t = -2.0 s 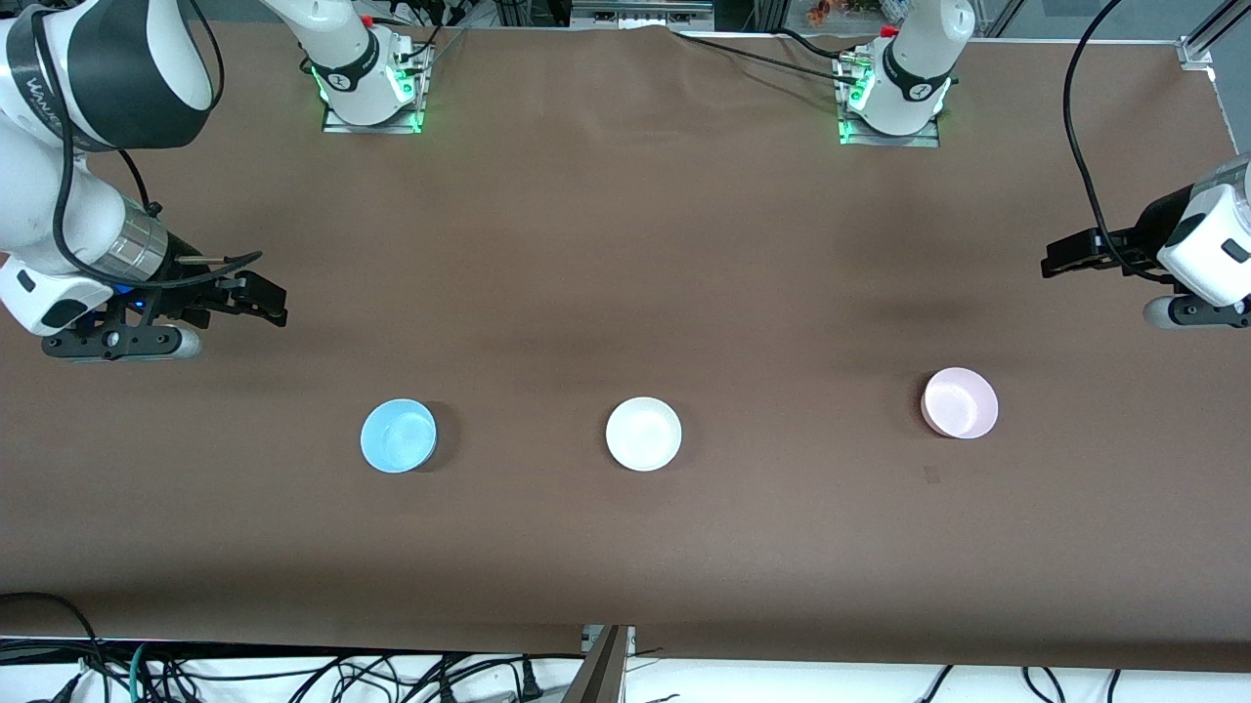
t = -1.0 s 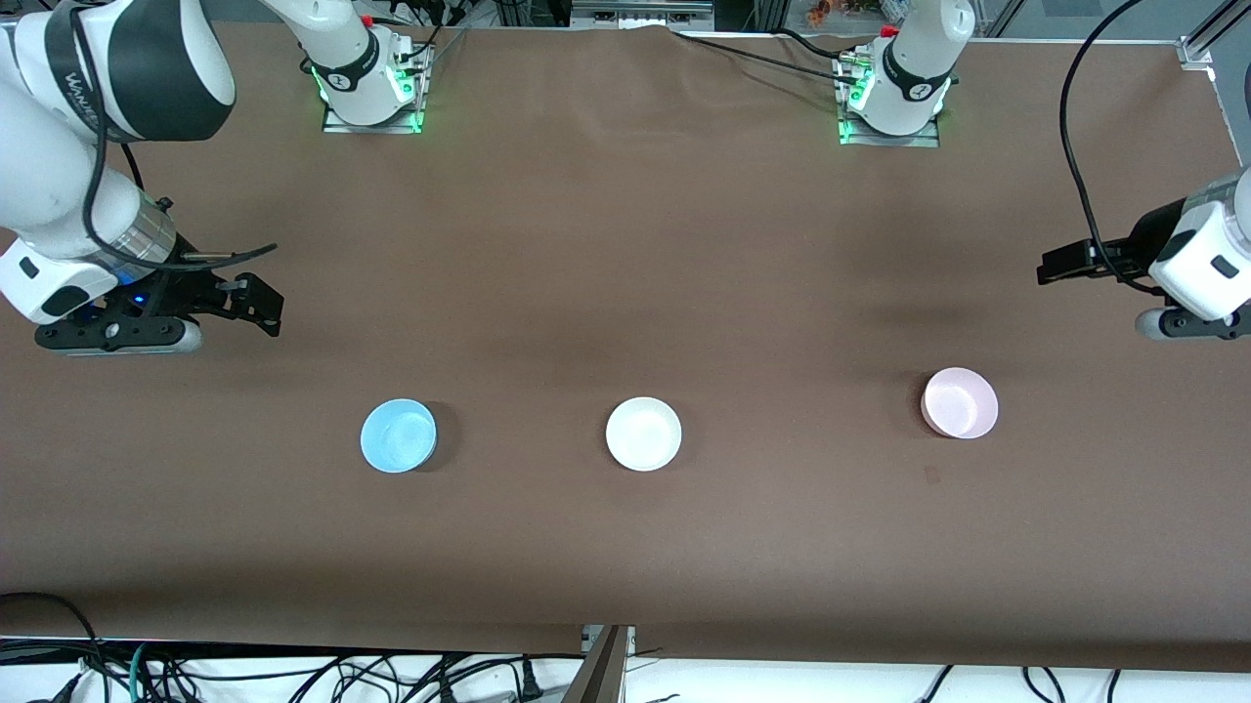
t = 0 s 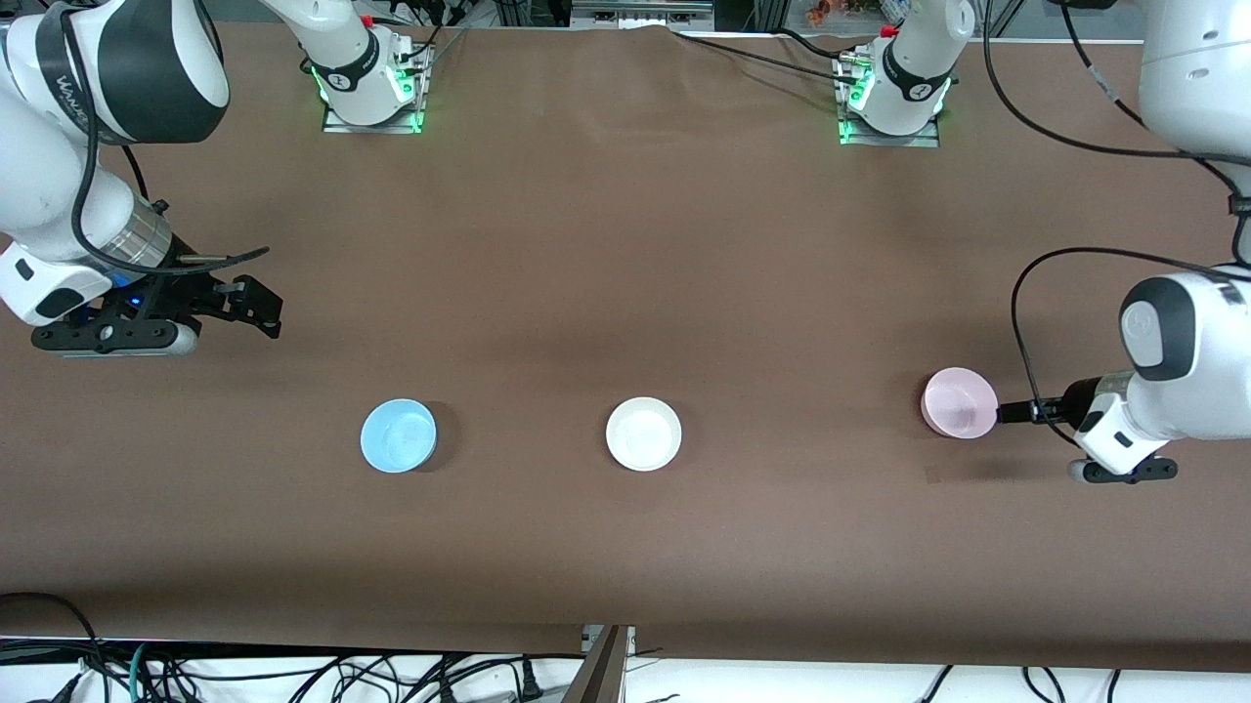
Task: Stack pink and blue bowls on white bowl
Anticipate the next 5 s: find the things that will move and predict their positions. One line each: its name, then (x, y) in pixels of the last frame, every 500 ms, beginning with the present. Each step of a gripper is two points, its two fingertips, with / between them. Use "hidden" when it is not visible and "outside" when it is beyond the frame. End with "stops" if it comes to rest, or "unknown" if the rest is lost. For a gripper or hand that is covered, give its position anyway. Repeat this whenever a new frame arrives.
pink bowl: (960, 402) (960, 402) (960, 402) (959, 402) (959, 402) (958, 402) (925, 406) (868, 412) (796, 418) (706, 422) (641, 427)
blue bowl: (399, 435) (399, 435) (399, 435) (399, 435) (399, 435) (399, 435) (400, 439) (402, 444) (418, 446) (455, 442) (477, 440)
robot's left gripper: (999, 416)/(1051, 412) (983, 424)/(1032, 421) (979, 421)/(1027, 419) (971, 407)/(1014, 406) (985, 404)/(1010, 405) (987, 401)/(996, 402) (987, 401)/(988, 401) (952, 416)/(953, 416) (791, 410)/(793, 410) (691, 408)/(692, 408) (674, 419)/(675, 419)
robot's right gripper: (200, 333)/(273, 332) (193, 334)/(265, 334) (198, 333)/(270, 334) (177, 315)/(253, 310) (229, 362)/(296, 351) (329, 439)/(385, 427) (345, 453)/(390, 444) (367, 450)/(375, 448) (375, 449)/(377, 449) (456, 432)/(457, 433) (441, 437)/(443, 437)

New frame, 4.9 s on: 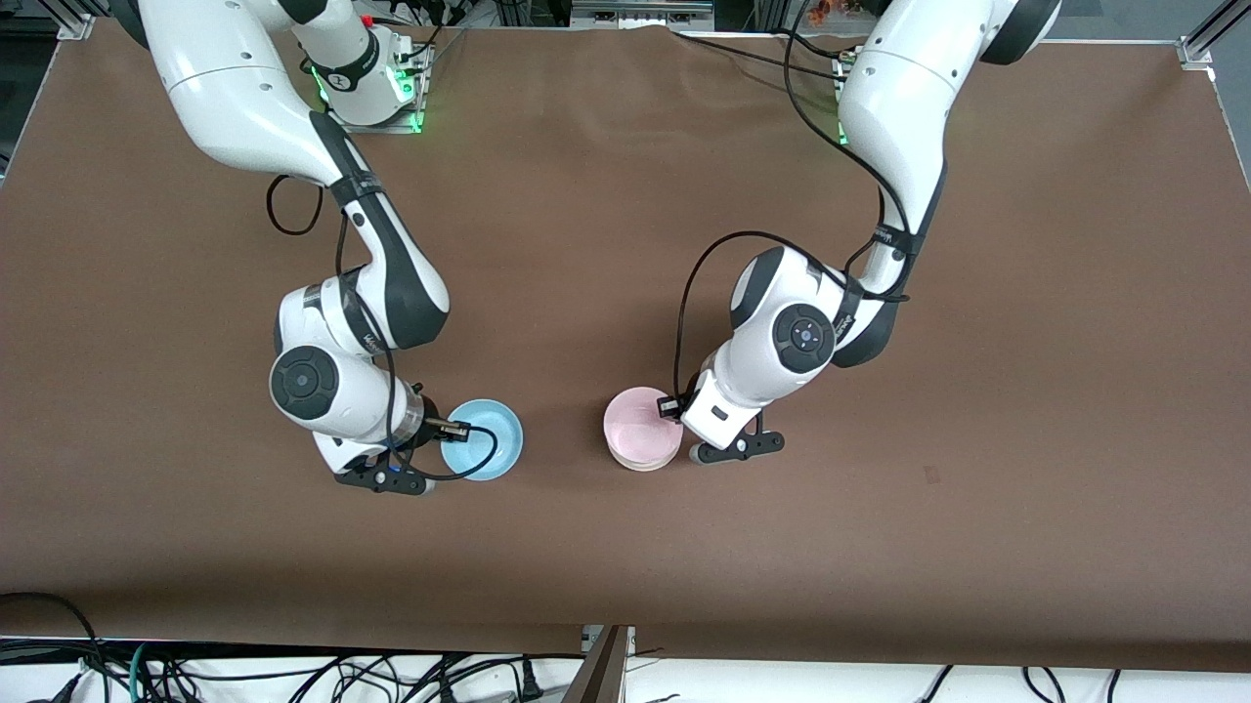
blue bowl: (481, 439) (467, 443) (471, 442) (474, 441) (493, 438) (596, 412) (647, 422) stops
robot's left gripper: (676, 416)/(678, 416) (674, 419)/(675, 419) (675, 418)/(676, 417) (673, 418)/(680, 417) (704, 429)/(749, 418) (903, 403)/(968, 398) (1014, 332)/(1084, 330) (1012, 285)/(1086, 287) stops
robot's right gripper: (449, 435)/(451, 435) (433, 440)/(435, 440) (437, 438)/(438, 439) (440, 437)/(441, 438) (453, 433)/(454, 433) (569, 399)/(571, 399) (617, 407)/(618, 407) stops

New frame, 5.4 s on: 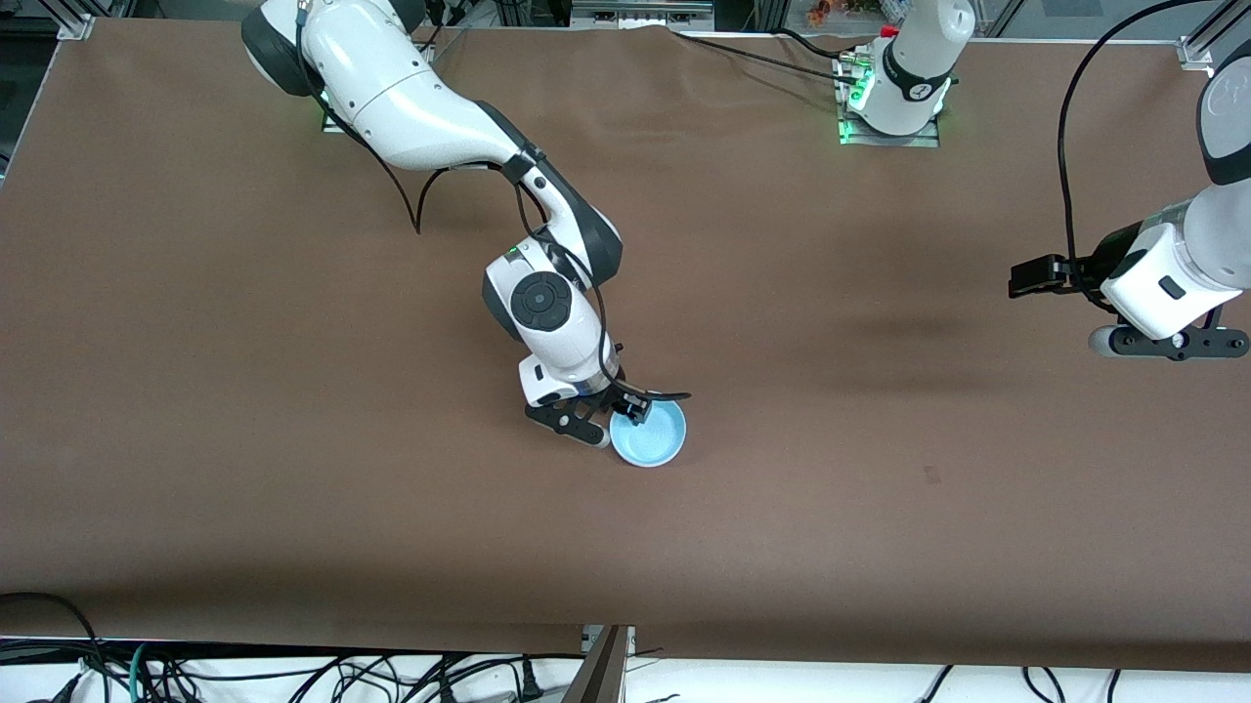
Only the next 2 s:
robot's right gripper: (608, 408)/(635, 419) (590, 408)/(636, 425) (453, 419)/(514, 432) (224, 329)/(299, 321) (184, 282)/(257, 271)

